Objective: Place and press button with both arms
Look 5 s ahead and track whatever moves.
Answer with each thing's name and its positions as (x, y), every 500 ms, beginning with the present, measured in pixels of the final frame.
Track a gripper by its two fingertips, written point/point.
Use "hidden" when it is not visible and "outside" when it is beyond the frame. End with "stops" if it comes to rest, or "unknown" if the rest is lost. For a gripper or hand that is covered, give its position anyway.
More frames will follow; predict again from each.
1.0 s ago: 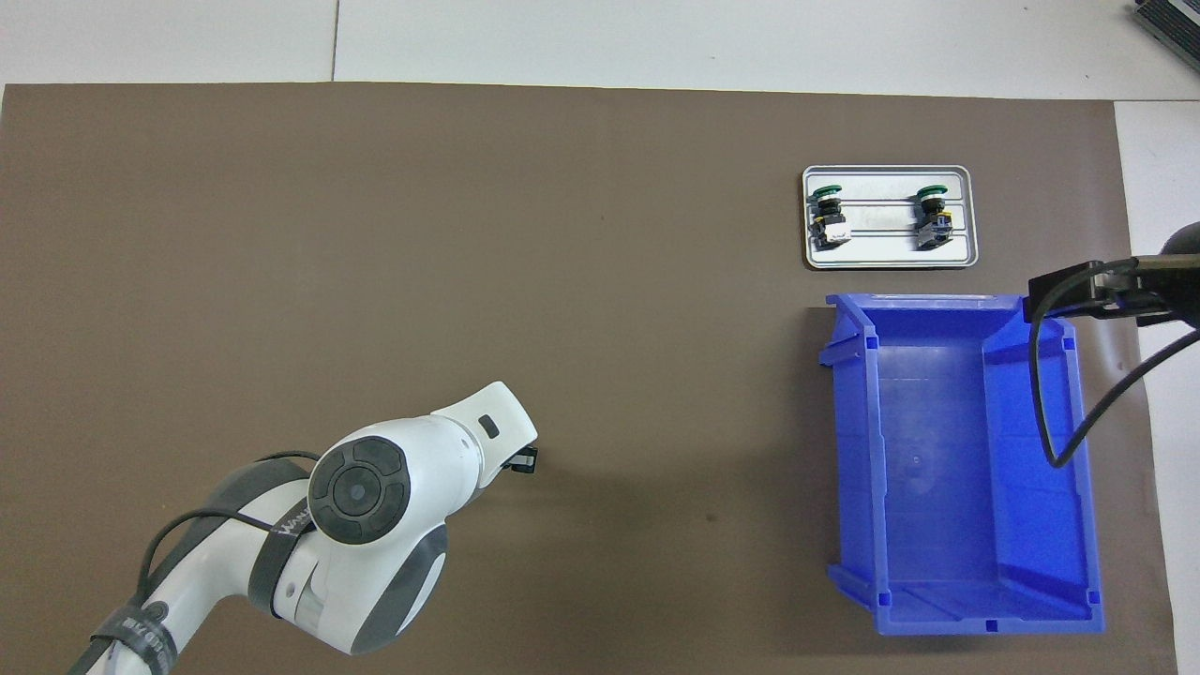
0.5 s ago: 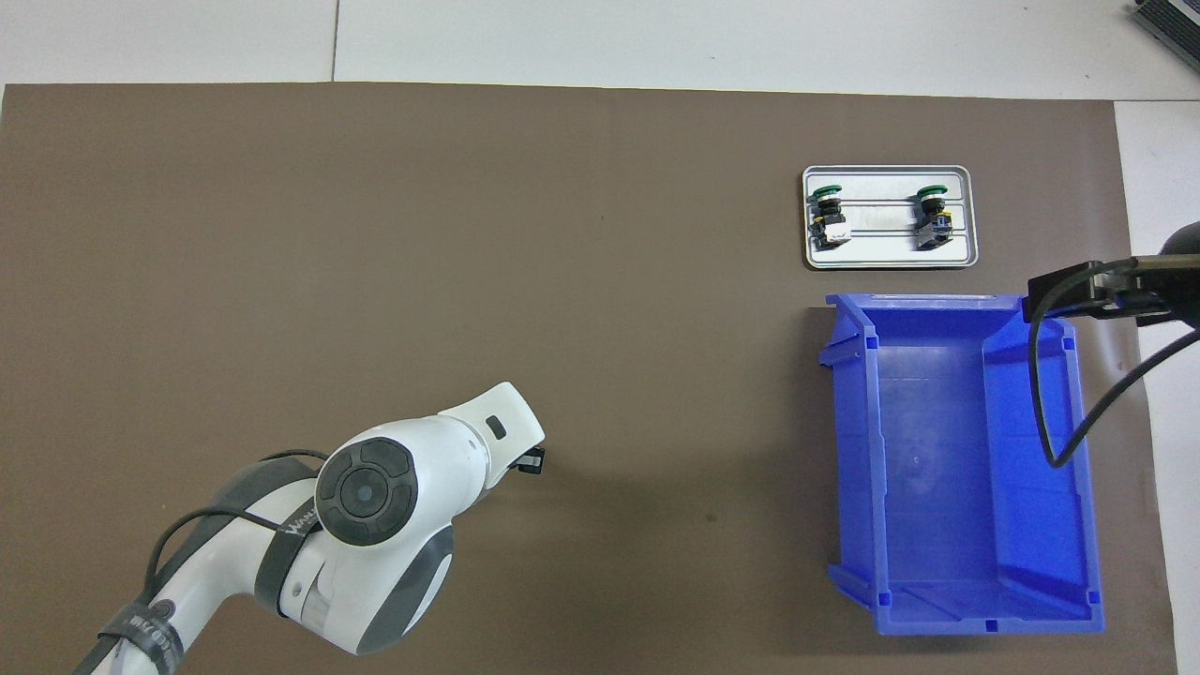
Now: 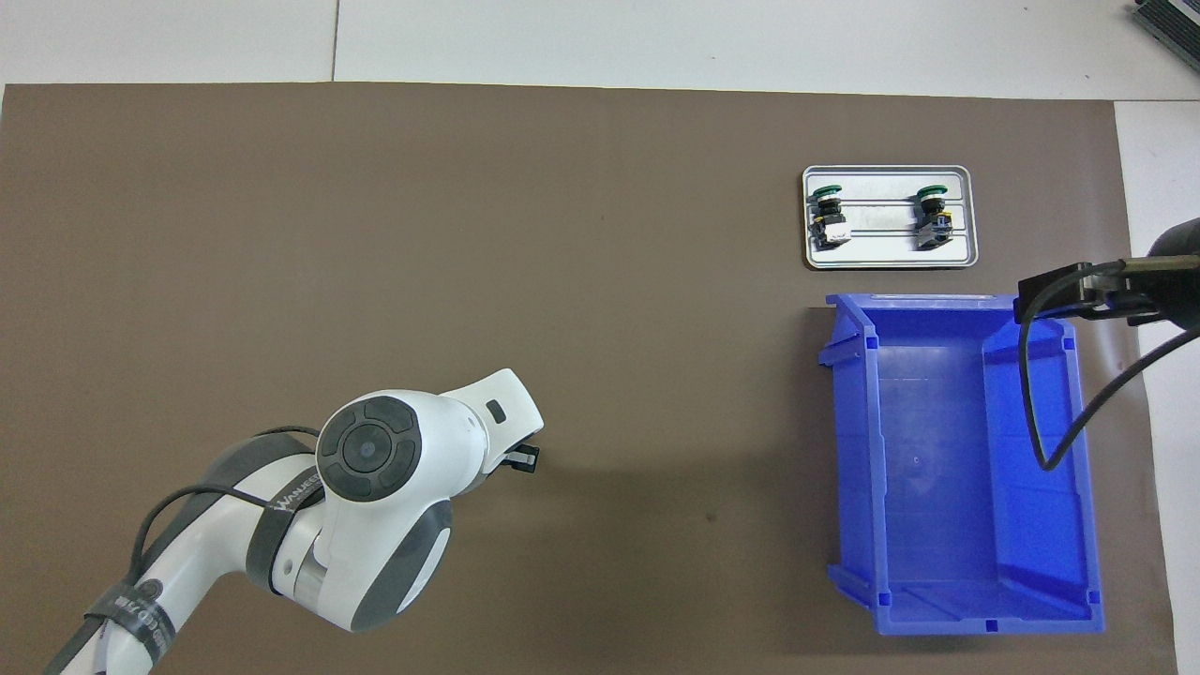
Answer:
robot's left gripper: (505, 443)/(492, 440) (470, 412)/(455, 410) (344, 350)/(296, 348) (221, 352)/(121, 349) (169, 342)/(57, 338) (147, 335)/(36, 335) (135, 336)/(26, 338) (117, 321)/(8, 325) stops
robot's right gripper: (1130, 313)/(1024, 311) (1114, 315)/(1008, 315) (954, 317)/(857, 315) (687, 397)/(598, 392) (545, 431)/(468, 436) (533, 434)/(465, 443) (529, 437)/(482, 444) (515, 436)/(491, 440) (614, 365)/(583, 368) (902, 276)/(868, 282) (997, 297)/(967, 303)

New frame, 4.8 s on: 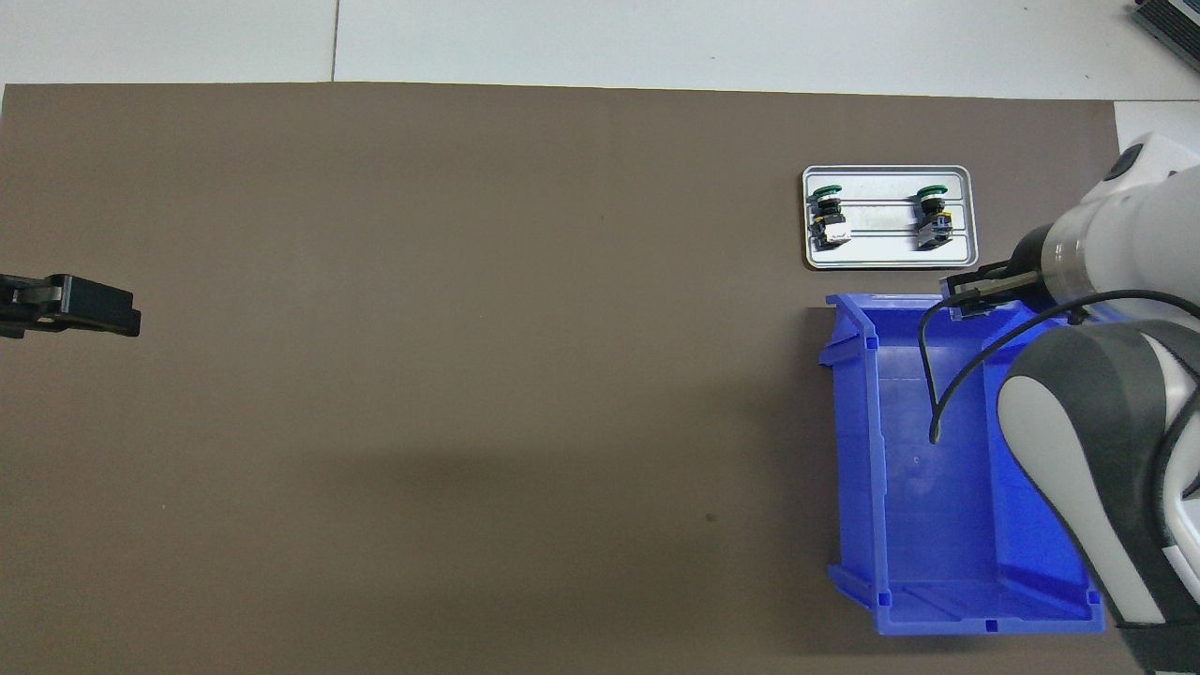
robot's right gripper: (989, 283)/(958, 289) (965, 340)/(939, 343) (941, 380)/(917, 383) (944, 389)/(907, 394) (994, 367)/(921, 373) (1075, 329)/(986, 324) (1137, 297)/(1038, 289) (1153, 306)/(1054, 296) (1142, 311)/(1041, 305) (1181, 336)/(1072, 329) (1185, 337)/(1076, 330)

